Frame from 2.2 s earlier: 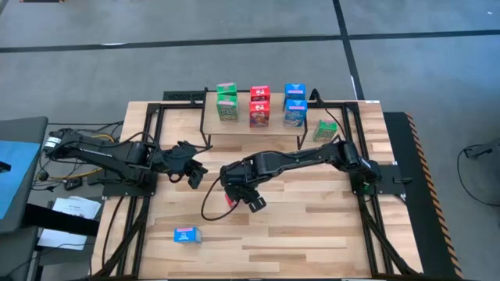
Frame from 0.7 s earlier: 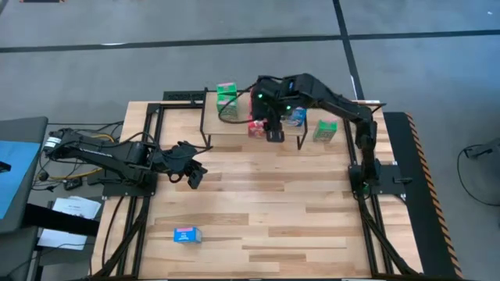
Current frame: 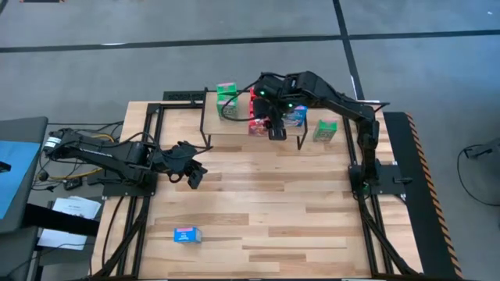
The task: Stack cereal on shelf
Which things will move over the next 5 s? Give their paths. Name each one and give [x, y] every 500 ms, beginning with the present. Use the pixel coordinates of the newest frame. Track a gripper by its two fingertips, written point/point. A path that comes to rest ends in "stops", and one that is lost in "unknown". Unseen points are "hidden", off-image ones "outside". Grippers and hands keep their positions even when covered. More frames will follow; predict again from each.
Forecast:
red cereal box: [259, 123] [257, 122] [257, 121] [258, 120] [258, 120] [258, 120] [259, 122] [259, 132] [259, 137] [258, 135] [257, 124]
robot's right gripper: [265, 126]/[264, 115] [263, 124]/[262, 113] [264, 123]/[263, 112] [264, 123]/[263, 112] [264, 123]/[264, 112] [264, 123]/[263, 112] [264, 123]/[264, 112] [267, 131]/[267, 120] [266, 141]/[266, 131] [264, 136]/[264, 125] [264, 125]/[264, 114]

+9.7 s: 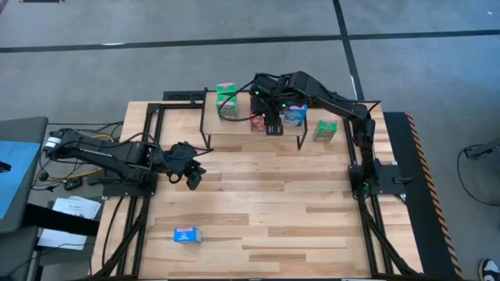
robot's left gripper: [202, 164]/[206, 171] [202, 164]/[206, 171] [202, 164]/[206, 171] [202, 164]/[206, 171] [202, 164]/[206, 171] [202, 164]/[206, 171] [202, 164]/[206, 171] [202, 164]/[206, 171] [201, 168]/[206, 174] [200, 184]/[202, 191] [199, 209]/[198, 217]
robot's right gripper: [266, 121]/[266, 108] [266, 122]/[265, 106] [269, 124]/[269, 107] [273, 122]/[274, 105] [276, 132]/[277, 114] [278, 149]/[279, 130] [299, 170]/[300, 151] [303, 183]/[305, 164] [300, 184]/[302, 165] stops

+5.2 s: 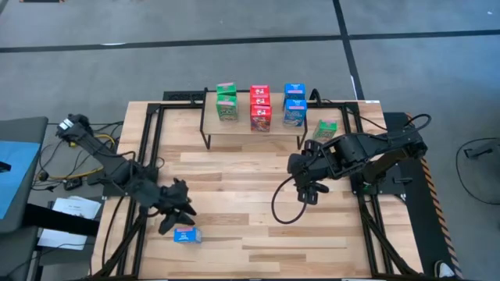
robot's left gripper: [197, 215]/[195, 224] [188, 222]/[184, 232] [186, 221]/[183, 233] [180, 229]/[178, 240] [182, 226]/[181, 237] [182, 225]/[182, 236] [185, 231]/[185, 243] [186, 233]/[186, 244] [185, 230]/[185, 241] [185, 230]/[186, 241] [182, 226]/[183, 237]

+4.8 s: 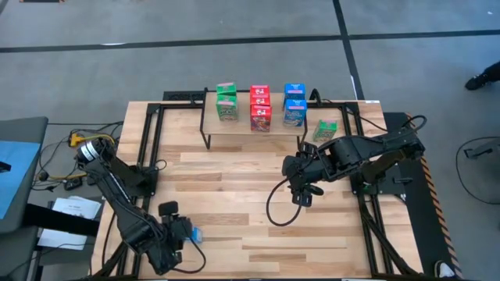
robot's left gripper: [184, 227]/[185, 238] [182, 228]/[183, 239] [180, 229]/[181, 240] [181, 228]/[182, 239] [185, 227]/[185, 238] [188, 230]/[188, 241] [188, 229]/[189, 240] [190, 234]/[190, 239] [198, 232]/[198, 234] [202, 230]/[202, 232] [173, 233]/[173, 234]

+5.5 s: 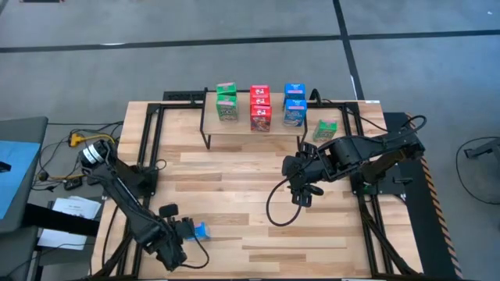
blue cereal box: [197, 232] [212, 226] [229, 220] [238, 218] stops
robot's left gripper: [181, 233]/[181, 234] [198, 226]/[198, 227] [219, 217]/[219, 218] [230, 214]/[230, 215] [222, 213]/[222, 214] [224, 210]/[224, 211] [224, 209]/[224, 210] [219, 209]/[219, 210] [215, 205]/[215, 207] [209, 202]/[209, 203] [205, 198]/[205, 199]
robot's right gripper: [288, 187]/[291, 169] [288, 187]/[291, 169] [288, 188]/[291, 169] [288, 188]/[291, 169] [288, 189]/[291, 170] [284, 194]/[287, 175] [285, 201]/[285, 182] [273, 211]/[274, 188] [254, 223]/[252, 201] [248, 225]/[246, 203] [244, 227]/[243, 206]

